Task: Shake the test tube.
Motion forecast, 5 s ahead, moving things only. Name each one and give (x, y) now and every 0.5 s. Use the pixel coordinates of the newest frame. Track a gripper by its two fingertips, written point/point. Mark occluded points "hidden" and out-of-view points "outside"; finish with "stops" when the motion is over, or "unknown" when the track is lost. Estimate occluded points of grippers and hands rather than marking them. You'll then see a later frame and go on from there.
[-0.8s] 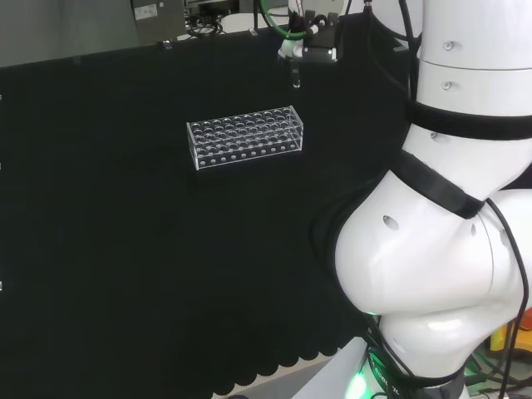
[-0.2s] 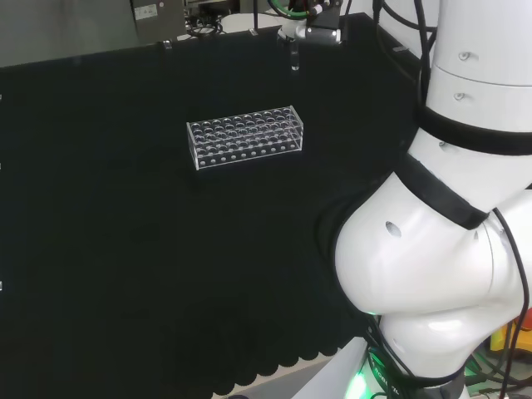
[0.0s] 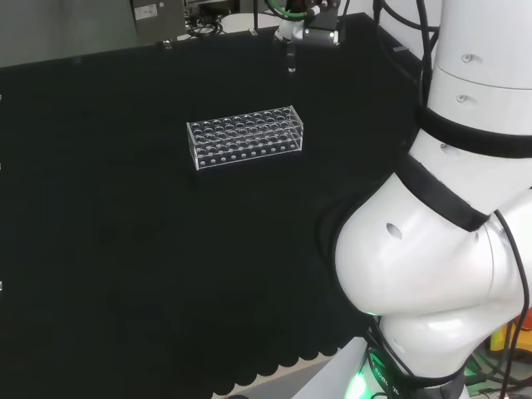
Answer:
clear glass test tube: (291, 55) (243, 54) (272, 52) (312, 48) (367, 41) (313, 32) (277, 25) (244, 44) (304, 46) (342, 48) (348, 51)
robot gripper: (293, 35)/(285, 32) (246, 32)/(238, 29) (275, 30)/(267, 26) (315, 26)/(306, 23) (369, 20)/(361, 17) (315, 12)/(307, 9) (279, 5)/(271, 2) (249, 22)/(240, 19) (305, 26)/(297, 23) (342, 28)/(333, 26) (348, 31)/(340, 28)

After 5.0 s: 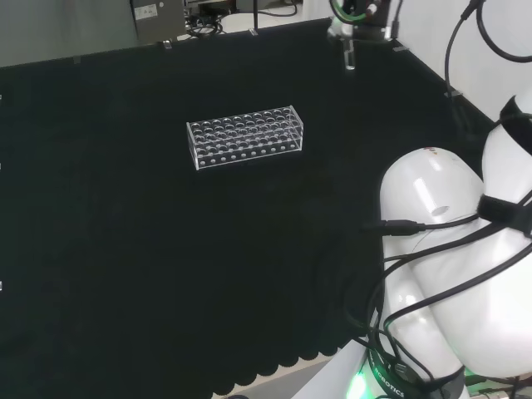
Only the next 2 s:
clear glass test tube: (348, 51) (285, 60) (283, 60) (322, 55) (361, 50)
robot gripper: (348, 31)/(340, 28) (288, 36)/(280, 33) (286, 36)/(278, 33) (322, 33)/(314, 30) (358, 30)/(350, 27)

